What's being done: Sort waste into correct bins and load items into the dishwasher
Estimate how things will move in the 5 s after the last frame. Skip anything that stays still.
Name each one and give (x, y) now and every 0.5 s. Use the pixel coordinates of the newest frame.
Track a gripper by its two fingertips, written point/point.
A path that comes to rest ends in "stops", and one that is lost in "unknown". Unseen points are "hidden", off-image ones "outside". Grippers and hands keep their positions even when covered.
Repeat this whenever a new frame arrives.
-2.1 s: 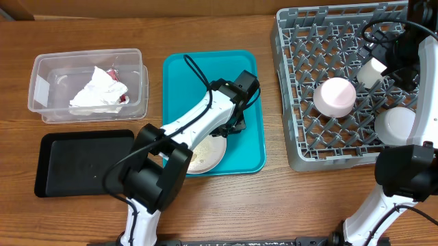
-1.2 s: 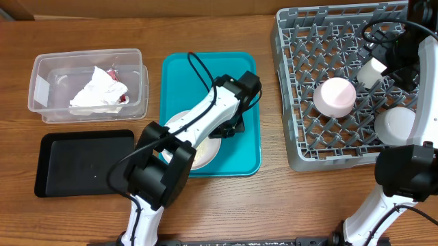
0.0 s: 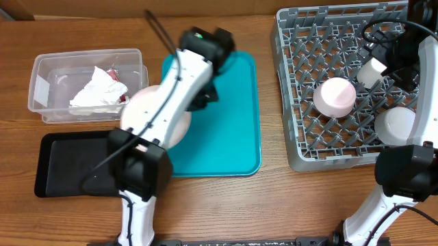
pale pink plate: (155, 118) (106, 123) (82, 134) (91, 134) (99, 130) (93, 130) (93, 133) (95, 136) (87, 138) stops
robot's left gripper: (187, 110)/(187, 110) (128, 105)/(129, 105) (98, 110)/(99, 110) (105, 103)/(105, 103) (105, 98)/(105, 97) (94, 99)/(94, 99) (95, 100)/(96, 100) (95, 104)/(95, 104) (84, 107)/(84, 107) stops

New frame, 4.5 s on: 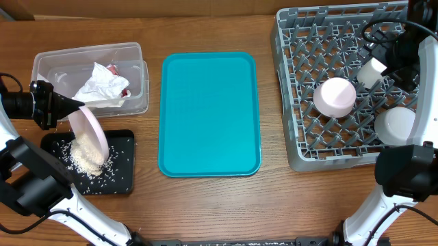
pale pink plate: (88, 135) (88, 136) (88, 136) (88, 136) (88, 137) (89, 132) (91, 137) (92, 133) (94, 128) stops
black rectangular tray: (86, 163) (86, 163) (86, 163) (86, 163) (86, 163) (86, 163) (86, 163) (85, 160) (84, 156) stops
robot's left gripper: (85, 104)/(85, 104) (83, 105)/(83, 105) (76, 115)/(76, 115) (76, 108)/(76, 108) (76, 110)/(76, 110) (73, 104)/(73, 104) (84, 108)/(84, 108) (77, 102)/(77, 102) (77, 101)/(77, 101) (82, 98)/(82, 98) (83, 100)/(83, 100)

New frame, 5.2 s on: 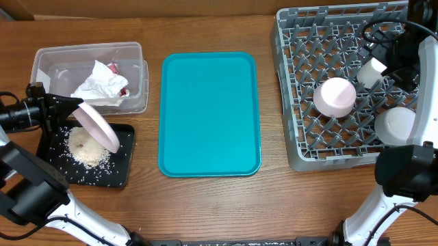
pale pink plate: (96, 127) (100, 128) (103, 129) (152, 117) (191, 107) (200, 113) (200, 118) stops
robot's left gripper: (83, 101)/(83, 101) (83, 97)/(83, 96) (111, 98)/(111, 98) (202, 104)/(203, 104) (221, 107)/(221, 107) (222, 107)/(235, 107) (206, 98)/(214, 97) (74, 98)/(108, 72) (45, 110)/(75, 78) stops
robot's right gripper: (363, 60)/(395, 82) (363, 60)/(396, 82) (363, 60)/(395, 82) (363, 60)/(395, 82) (363, 60)/(396, 82) (363, 60)/(395, 82) (363, 60)/(396, 82) (359, 45)/(388, 69) (290, 49)/(319, 66) (209, 94)/(241, 90) (219, 105)/(236, 106)

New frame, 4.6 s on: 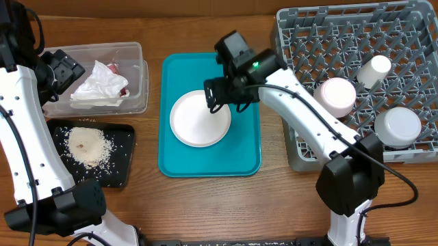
pale pink plate: (200, 118) (200, 118) (200, 118) (200, 118) (223, 99) (294, 53) (326, 20) (321, 20) (319, 28) (318, 33) (318, 33)
robot's right gripper: (210, 101)/(238, 97) (219, 105)/(236, 106) (221, 114)/(235, 117) (228, 121)/(230, 121) (251, 96)/(251, 96) (340, 54)/(340, 54) (369, 21)/(369, 21) (358, 26)/(358, 26) (345, 32)/(347, 32) (292, 29)/(333, 30) (324, 76)/(373, 88)

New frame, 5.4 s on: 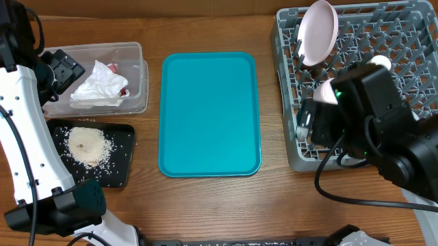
robot's right gripper: (299, 116)/(345, 123) (287, 123)/(332, 129) (286, 112)/(330, 114) (322, 119)/(364, 123) (331, 137)/(367, 139) (329, 130)/(365, 127) (327, 134)/(363, 127) (325, 133)/(361, 129) (327, 132)/(363, 129) (326, 135)/(360, 137) (325, 136)/(361, 138)

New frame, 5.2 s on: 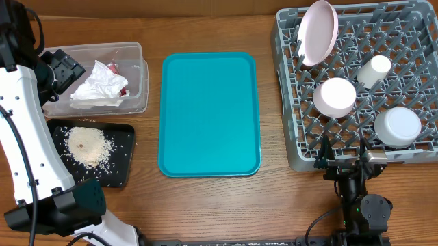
robot's left gripper: (45, 110)/(75, 79) (45, 110)/(75, 79) (45, 110)/(76, 79) (46, 102)/(85, 80) (49, 103)/(93, 87) (98, 115)/(136, 112) (128, 135)/(163, 140) (131, 146)/(165, 151) (119, 152)/(153, 148) (118, 146)/(154, 144) (118, 146)/(154, 144)

